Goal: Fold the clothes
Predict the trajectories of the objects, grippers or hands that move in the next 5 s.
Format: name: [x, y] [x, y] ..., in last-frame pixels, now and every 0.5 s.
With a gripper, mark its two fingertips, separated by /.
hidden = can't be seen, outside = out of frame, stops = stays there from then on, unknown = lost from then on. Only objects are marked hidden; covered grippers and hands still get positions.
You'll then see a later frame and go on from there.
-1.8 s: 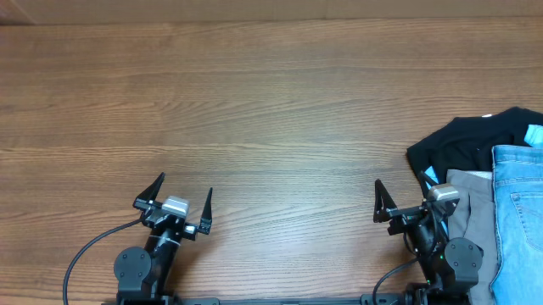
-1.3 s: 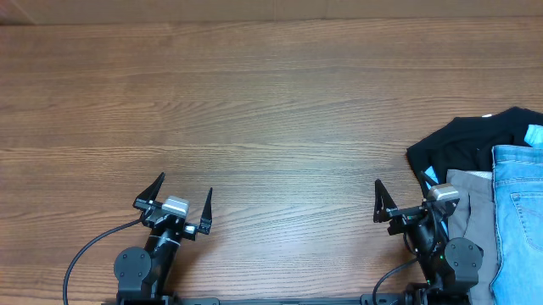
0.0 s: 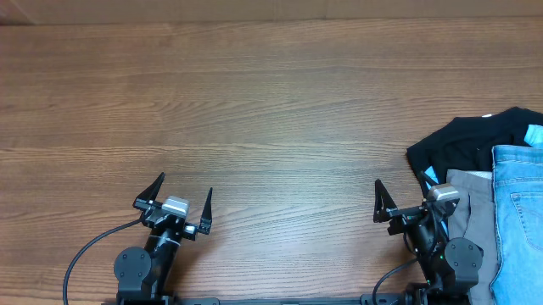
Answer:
robot's left gripper: [165, 174]/[209, 188] [165, 174]/[209, 188] [165, 174]/[209, 188] [165, 174]/[209, 188] [165, 174]/[209, 188] [171, 176]/[213, 187] [140, 175]/[191, 182] [127, 154]/[181, 155] [133, 163]/[186, 165] stops
robot's right gripper: [377, 182]/[419, 174] [377, 182]/[419, 174] [377, 182]/[419, 174] [377, 182]/[419, 174] [377, 182]/[419, 174] [365, 190]/[402, 175] [378, 158]/[415, 156] [433, 88]/[470, 114] [497, 126]/[528, 158] [496, 158]/[510, 172] [523, 154]/[524, 155]

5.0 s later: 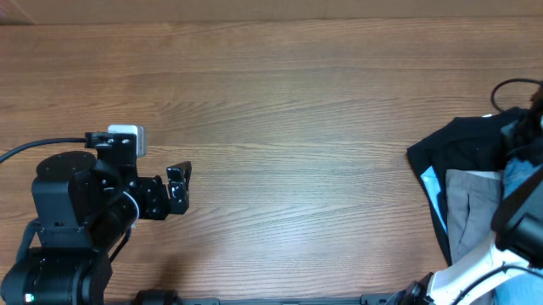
blue jeans: [524, 227] [523, 195] [393, 186] [358, 184] [352, 183] [349, 183] [323, 183] [273, 185] [273, 185] [235, 186] [178, 188]
robot's left gripper: [136, 163]/[188, 165] [136, 163]/[188, 165] [111, 148]/[172, 152] [121, 156]/[179, 161] [195, 129]/[199, 129] [209, 136]/[209, 136] [151, 148]/[151, 148] [111, 161]/[111, 161] [166, 116]/[166, 116] [135, 135]/[135, 135] [69, 158]/[69, 158]
robot's right gripper: [523, 154]/[524, 155] outside [249, 17]/[257, 17] outside [420, 31]/[459, 40] [377, 59]/[410, 66] [402, 62]/[436, 75] [411, 95]/[442, 110] [397, 91]/[427, 107] [395, 88]/[425, 105] [378, 138]/[403, 151]

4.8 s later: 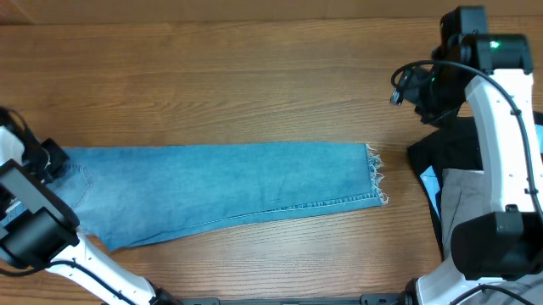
blue jeans: [178, 188] [178, 188] [190, 177] [202, 167] [202, 168] [202, 168] [204, 166] [216, 151] [228, 136] stops
robot's left gripper: [64, 171]/[64, 171] [94, 112]/[98, 110] [130, 128]/[134, 127] [122, 134]/[133, 132] [76, 155]/[89, 148] [117, 175]/[117, 175] [125, 178]/[128, 177] [147, 120]/[147, 120] [109, 93]/[119, 89] [99, 98]/[110, 94] [99, 100]/[110, 97]
robot's right gripper: [392, 102]/[421, 118] [358, 162]/[385, 172] [351, 155]/[352, 155] [387, 99]/[403, 110] [375, 123]/[388, 136] [328, 136]/[329, 137] [337, 119]/[337, 119] [374, 125]/[374, 125] [399, 107]/[410, 115] [411, 111]/[421, 119] [403, 111]/[403, 111]

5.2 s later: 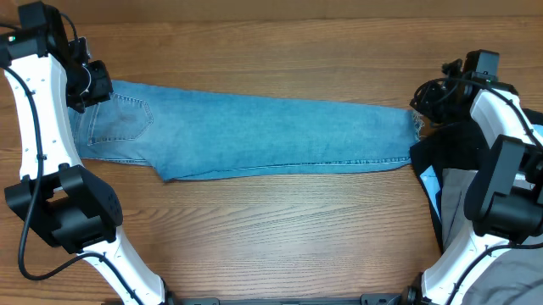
blue jeans: [231, 133] [231, 133] [233, 131] [239, 126] [233, 127] [232, 127] [232, 127] [235, 126] [243, 123] [239, 123] [236, 124]
robot's left gripper: [99, 101]/[110, 98] [99, 102]/[110, 98] [99, 102]/[110, 99] [99, 102]/[110, 99] [98, 103]/[110, 99] [99, 104]/[112, 100] [100, 106]/[114, 101] [100, 106]/[113, 101] [92, 90]/[107, 85] [63, 89]/[80, 82] [48, 97]/[78, 82]
robot's right gripper: [411, 104]/[417, 108] [406, 113]/[419, 120] [411, 104]/[411, 104] [418, 88]/[418, 88] [409, 90]/[410, 90] [414, 79]/[427, 85] [407, 98]/[413, 101] [415, 99]/[415, 100] [433, 75]/[433, 75] [430, 86]/[430, 86] [428, 89]/[429, 89]

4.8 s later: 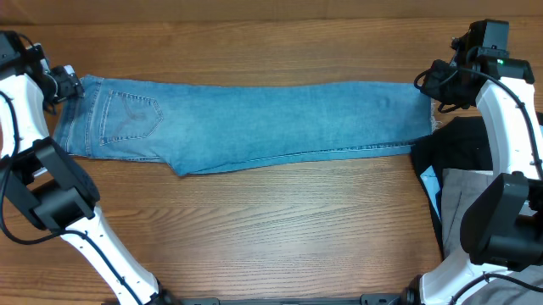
blue jeans: [236, 124] [235, 123] [235, 123] [214, 123] [217, 125] [227, 118] [250, 126] [250, 164] [247, 149] [240, 140] [237, 137]
robot's left gripper: [49, 98]/[78, 84] [78, 103]/[92, 94] [81, 93]/[84, 91] [38, 94]/[40, 92] [28, 104]/[32, 101] [15, 86]/[17, 85] outside outside [1, 101]/[6, 97] [35, 93]/[59, 77] [45, 80]/[71, 68]
robot's right gripper: [428, 89]/[429, 89] [427, 89]/[427, 89] [427, 88]/[427, 88] [439, 92]/[439, 92] [467, 85]/[468, 85] [484, 73]/[484, 73] outside outside [527, 56]/[527, 56] [455, 45]/[455, 45] [448, 56]/[448, 56]

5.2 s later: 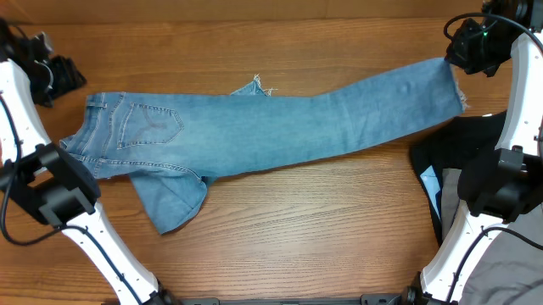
blue jeans: [237, 138] [233, 126] [229, 115] [225, 107] [221, 103] [217, 98] [215, 109] [214, 125] stops
robot's left gripper: [66, 92]/[87, 81] [95, 101]/[108, 95] [92, 95]/[94, 94] outside outside outside [31, 55]/[73, 42] [3, 81]/[44, 67] [88, 120]/[96, 116] [111, 137]/[117, 134] [118, 147]/[124, 145]
robot's right gripper: [447, 60]/[447, 60] [446, 63]/[446, 63] [452, 61]/[452, 61] outside outside [530, 7]/[530, 7] [438, 35]/[459, 60] [421, 55]/[442, 75] [357, 64]/[383, 75] [277, 139]/[303, 137] [248, 199]/[272, 197]

